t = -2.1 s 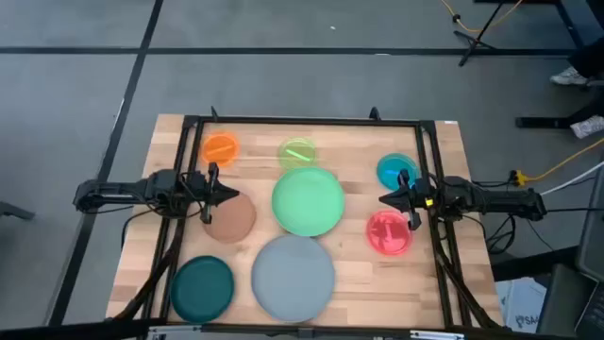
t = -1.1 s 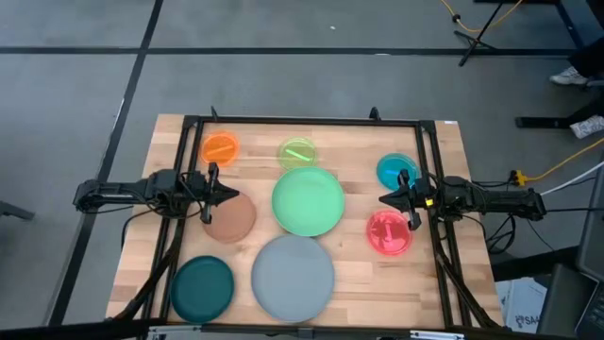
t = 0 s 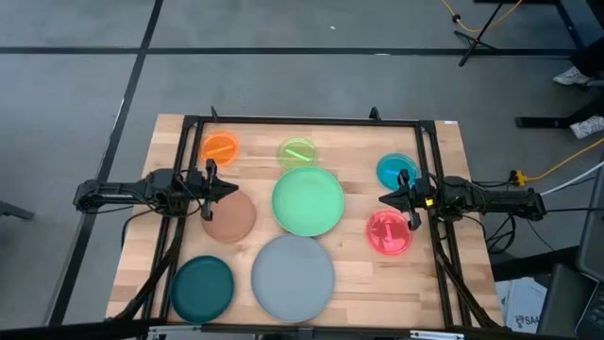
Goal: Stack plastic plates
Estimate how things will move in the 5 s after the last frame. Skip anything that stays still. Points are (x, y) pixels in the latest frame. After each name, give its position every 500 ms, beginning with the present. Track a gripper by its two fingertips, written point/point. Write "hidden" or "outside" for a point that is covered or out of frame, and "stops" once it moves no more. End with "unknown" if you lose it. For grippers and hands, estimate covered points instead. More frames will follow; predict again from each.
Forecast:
robot's left gripper: (238, 187)/(238, 188) (233, 170)/(233, 170) (237, 168)/(237, 168) (252, 165)/(252, 166) (268, 162)/(268, 163) (269, 158)/(272, 163) (288, 159)/(293, 170) (289, 159)/(295, 169) (277, 160)/(285, 167) (278, 172)/(285, 179) (277, 179)/(283, 185)
robot's right gripper: (379, 199)/(379, 199) (379, 191)/(379, 191) (381, 185)/(381, 185) stops

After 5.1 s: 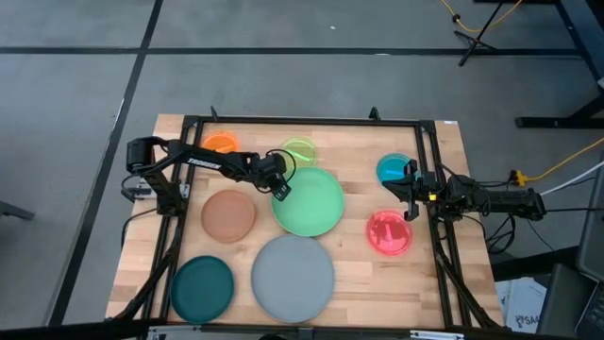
large mint green plate: (308, 201) (308, 201) (309, 202) (309, 202) (311, 203) (314, 206) (304, 231) (286, 271) (286, 274) (287, 277) (287, 280)
robot's left gripper: (277, 180)/(283, 185) (282, 178)/(285, 180) (283, 179)/(285, 181) (283, 181)/(285, 183) (290, 180)/(290, 180) (296, 175)/(296, 175) (295, 193)/(296, 194) (284, 229)/(284, 230) (283, 240)/(283, 241) stops

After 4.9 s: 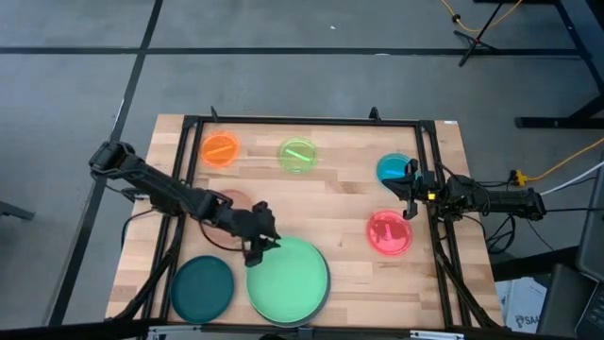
large mint green plate: (287, 280) (287, 280) (287, 280) (287, 280) (287, 280) (287, 280) (297, 267) (310, 251) (315, 245) stops
large gray plate: (289, 282) (289, 282) (289, 282) (289, 282) (289, 282) (289, 282) (299, 270) (312, 254) (317, 247) stops
robot's left gripper: (281, 239)/(281, 245) (284, 258)/(283, 264) (285, 293)/(283, 300) outside (260, 333)/(263, 338) (262, 320)/(266, 325) (274, 305)/(277, 310) (285, 286)/(289, 291) (286, 283)/(289, 288) (269, 267)/(272, 273) (252, 241)/(257, 249)
robot's right gripper: (382, 181)/(382, 181) (383, 179)/(383, 179) (384, 180)/(384, 180) (384, 189)/(384, 189) stops

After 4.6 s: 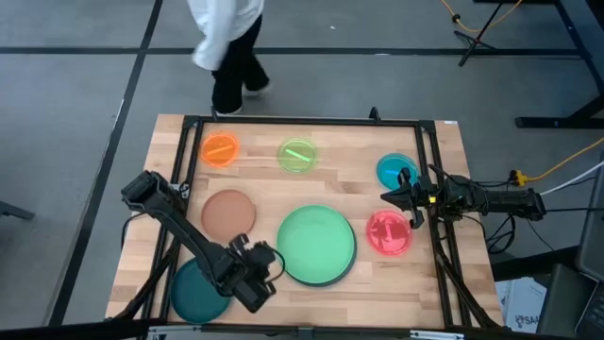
robot's left gripper: (265, 261)/(268, 266) (251, 236)/(256, 245) (247, 216)/(252, 226) (241, 219)/(247, 227) (246, 222)/(252, 230) (246, 225)/(252, 233) (242, 229)/(247, 238) (241, 230)/(245, 236) (248, 232)/(249, 234) (248, 234)/(251, 241) (260, 243)/(263, 250)
robot's right gripper: (381, 196)/(381, 196) (382, 190)/(382, 189) (383, 183)/(383, 183) stops

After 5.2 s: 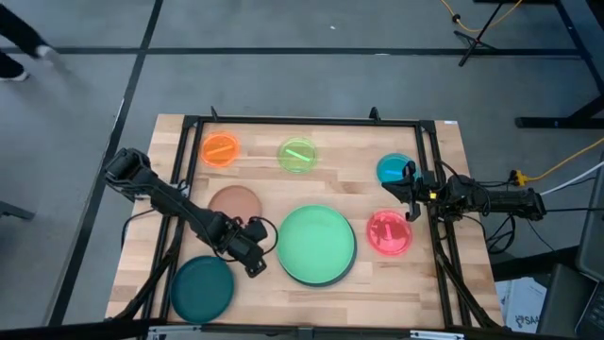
dark teal plate: (202, 289) (202, 289) (202, 289) (202, 289) (203, 288) (204, 287) (209, 280) (214, 276) (227, 274) (257, 262) (299, 240)
robot's left gripper: (257, 248)/(261, 255) (236, 277)/(242, 284) (230, 295)/(237, 303) (225, 299)/(232, 307) (227, 295)/(234, 303) (228, 300)/(235, 307) (230, 302)/(231, 305) (232, 303)/(232, 303) (239, 306)/(239, 306) (261, 297)/(261, 297) (302, 274)/(302, 274)

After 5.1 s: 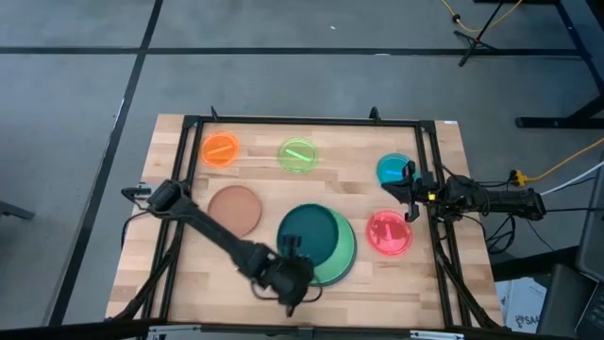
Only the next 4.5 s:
light brown plate: (235, 212) (235, 212) (235, 212) (235, 212) (235, 212) (235, 212) (237, 211) (241, 210) (273, 209) (302, 219)
robot's left gripper: (306, 268)/(306, 268) (312, 268)/(312, 269) (296, 261)/(296, 268) (264, 239)/(265, 246) (249, 231)/(253, 241) (241, 229)/(245, 239) (240, 231)/(243, 237) (247, 232)/(247, 232) (272, 232)/(273, 233) (300, 244)/(300, 245)

